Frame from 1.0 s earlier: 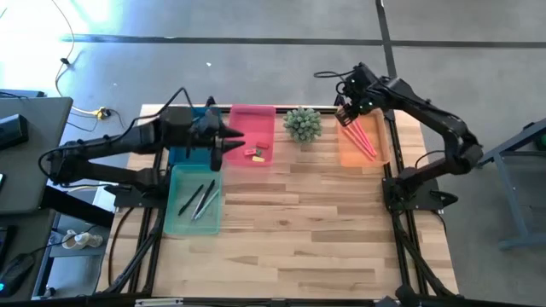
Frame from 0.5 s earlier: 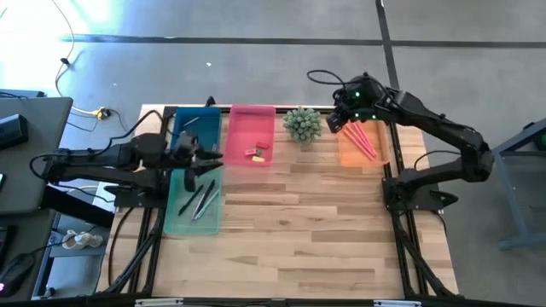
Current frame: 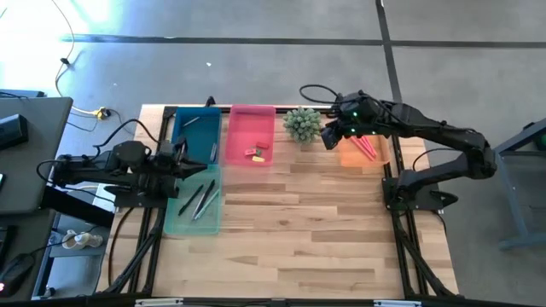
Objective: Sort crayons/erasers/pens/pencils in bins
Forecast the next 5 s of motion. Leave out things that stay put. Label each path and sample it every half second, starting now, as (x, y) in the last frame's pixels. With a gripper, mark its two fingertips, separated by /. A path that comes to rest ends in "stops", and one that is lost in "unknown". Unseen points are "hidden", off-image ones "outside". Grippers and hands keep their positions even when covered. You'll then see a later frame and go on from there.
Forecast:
robot's right gripper: (320, 130)/(325, 126) (331, 124)/(336, 120) (364, 116)/(369, 111) (384, 119)/(389, 115) (364, 135)/(367, 130) (349, 148)/(350, 143) (342, 159)/(342, 155) stops

